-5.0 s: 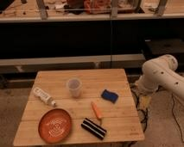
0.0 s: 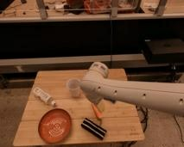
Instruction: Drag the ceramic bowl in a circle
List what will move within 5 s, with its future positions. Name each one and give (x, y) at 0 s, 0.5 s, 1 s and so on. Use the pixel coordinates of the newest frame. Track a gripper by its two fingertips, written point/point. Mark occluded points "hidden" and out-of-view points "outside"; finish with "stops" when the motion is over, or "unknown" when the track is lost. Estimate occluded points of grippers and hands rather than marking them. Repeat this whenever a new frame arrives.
robot's right gripper: (101, 109)/(85, 93) (96, 108)/(79, 94) (94, 108)/(75, 96) (92, 109)/(73, 98) (91, 109)/(71, 100) (89, 111)/(69, 103) (88, 111)/(67, 106) (86, 111)/(65, 108) (84, 111)/(63, 110) stops

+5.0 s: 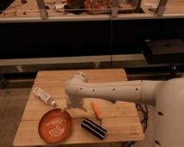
robot's right gripper: (83, 110)/(62, 111) (83, 110)/(62, 111) (82, 110)/(62, 112) (82, 109)/(62, 112) (82, 109)/(62, 112) (81, 109)/(61, 113) (80, 109)/(61, 113) (80, 109)/(61, 113) (79, 109)/(60, 113) stops

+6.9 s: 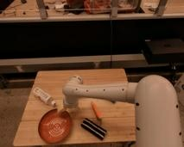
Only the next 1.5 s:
orange ceramic bowl: (55, 126) (55, 126) (53, 124) (50, 123)
robot's right gripper: (77, 110)/(58, 113) (77, 110)/(58, 113) (75, 111)/(59, 114) (66, 113)/(61, 114)

